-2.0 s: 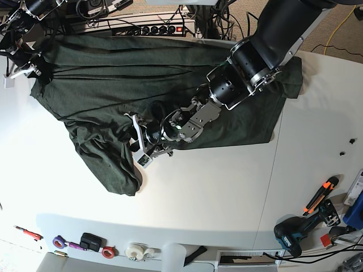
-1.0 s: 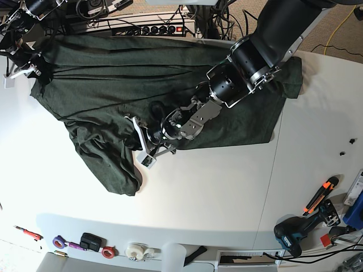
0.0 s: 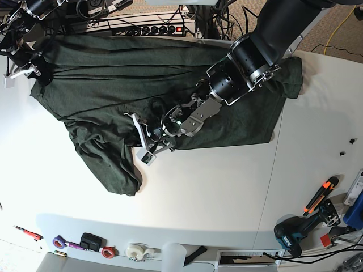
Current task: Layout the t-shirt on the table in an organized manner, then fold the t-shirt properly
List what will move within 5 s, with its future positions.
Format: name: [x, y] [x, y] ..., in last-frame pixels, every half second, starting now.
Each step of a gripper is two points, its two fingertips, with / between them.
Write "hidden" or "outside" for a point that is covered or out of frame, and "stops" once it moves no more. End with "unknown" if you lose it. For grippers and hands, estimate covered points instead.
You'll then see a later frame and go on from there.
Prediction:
robot's left gripper: [131, 145]/[129, 144] [132, 158]/[132, 158] [138, 189]/[138, 188] [164, 206]/[163, 206] [208, 210]/[207, 210] [211, 201]/[205, 197] [212, 200]/[205, 196] [230, 202]/[216, 198] [226, 190]/[212, 186] stops
robot's right gripper: [52, 80]/[52, 80] [52, 80]/[51, 80] [52, 80]/[51, 80] [51, 80]/[51, 80] [51, 80]/[51, 80] [51, 80]/[51, 80] [51, 81]/[51, 81] [46, 97]/[44, 93] [41, 135]/[38, 131] [84, 144]/[73, 142] [81, 141]/[73, 137]

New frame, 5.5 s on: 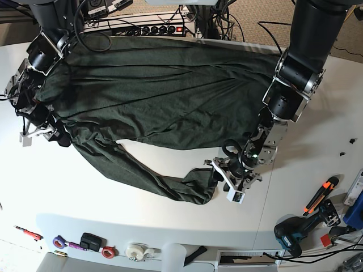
robot's left gripper: [225, 191]/[212, 187] [224, 191]/[211, 187] [240, 198]/[227, 195] [283, 185]/[272, 185] [293, 144]/[285, 145] [268, 136]/[261, 137] [262, 134]/[255, 134] [244, 136]/[237, 136] [239, 138]/[239, 138] [247, 150]/[246, 150] [262, 151]/[262, 151]
robot's right gripper: [73, 141]/[66, 134] [92, 141]/[83, 136] [83, 142]/[83, 142] [84, 150]/[84, 150] [89, 151]/[88, 150] [89, 150]/[88, 150] [89, 150]/[89, 150] [89, 150]/[89, 150] [89, 150]/[89, 149] [91, 155]/[90, 155] [80, 164]/[79, 164]

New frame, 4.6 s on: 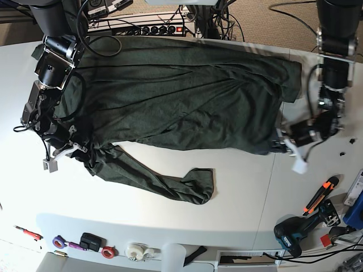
dark green long-sleeved t-shirt: [165, 101] [162, 101] [162, 101] [161, 98] [160, 96] [160, 93] [160, 90] stops
robot's left gripper: [258, 154]/[258, 154] [262, 151]/[262, 151] [263, 153]/[262, 153] [258, 142]/[258, 142] [271, 147]/[271, 146] [274, 126]/[273, 126] [280, 118]/[279, 118] [281, 111]/[276, 110] [283, 113]/[278, 113] [318, 136]/[313, 136] [319, 136]/[314, 136]
robot's right gripper: [91, 157]/[91, 157] [78, 158]/[78, 158] [78, 139]/[78, 139] [70, 133]/[70, 133] [71, 109]/[70, 109] [47, 106]/[47, 106] [49, 98]/[49, 98] [52, 97]/[46, 96] [35, 117]/[27, 117] [60, 162]/[49, 161] [126, 169]/[116, 168]

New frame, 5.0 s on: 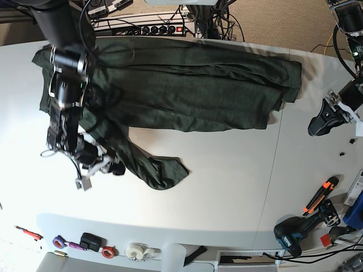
dark green long-sleeved t-shirt: [160, 90] [161, 89] [163, 86] [165, 83] stops
robot's left gripper: [319, 136]/[314, 136] [319, 136]/[314, 136] [319, 136]/[314, 136] [319, 136]/[314, 136] [319, 136]/[314, 136] [310, 135]/[305, 135] stops
robot's right gripper: [125, 167]/[115, 166] [140, 163]/[139, 163] [115, 137]/[114, 137] [168, 107]/[166, 108] [196, 108]/[195, 109] [211, 95]/[194, 108] [177, 106]/[160, 110] [177, 104]/[174, 105] [207, 99]/[207, 100] [185, 115]/[172, 120] [180, 108]/[168, 111]

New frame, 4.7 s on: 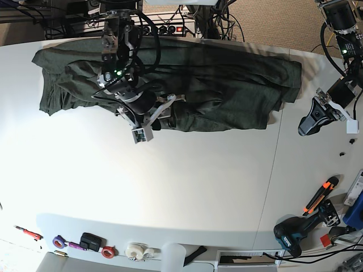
robot's left gripper: [309, 135]/[305, 135] [309, 135]/[305, 135] [309, 135]/[305, 135] [309, 135]/[305, 135] [309, 135]/[305, 135] [309, 135]/[305, 135] [309, 135]/[305, 135] [310, 137]/[306, 137] [311, 137]/[307, 137] [311, 137]/[307, 137] [308, 108]/[302, 108]
robot's right gripper: [177, 119]/[164, 122] [186, 106]/[174, 109] [191, 105]/[182, 108] [202, 108]/[201, 109] [244, 103]/[244, 104] [263, 105]/[263, 105] [273, 106]/[272, 107] [280, 101]/[280, 102] [289, 91]/[288, 95] [272, 129]/[268, 138] [137, 154]/[129, 157]

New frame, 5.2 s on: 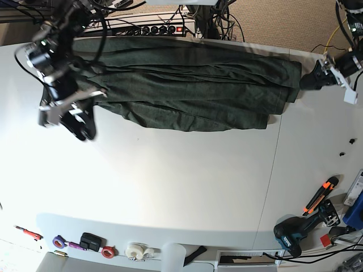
dark green long-sleeved t-shirt: [166, 83] [165, 83] [165, 83] [165, 83] [164, 83] [164, 83] [150, 82] [134, 81] [127, 80] [124, 79] [124, 79]
robot's left gripper: [310, 91]/[304, 91] [284, 90]/[278, 90] [278, 96]/[269, 95] [284, 104]/[274, 105] [270, 100]/[260, 99] [265, 93]/[263, 93] [226, 101]/[225, 100] [167, 94]/[165, 92] [141, 84]/[140, 81] [131, 81]/[128, 75] [112, 69]/[106, 52]
robot's right gripper: [101, 135]/[93, 137] [44, 106]/[38, 105] [42, 102]/[36, 101] [42, 102]/[36, 101] [42, 102]/[36, 101] [43, 101]/[37, 100] [42, 99]/[36, 97] [37, 93]/[30, 91] stops

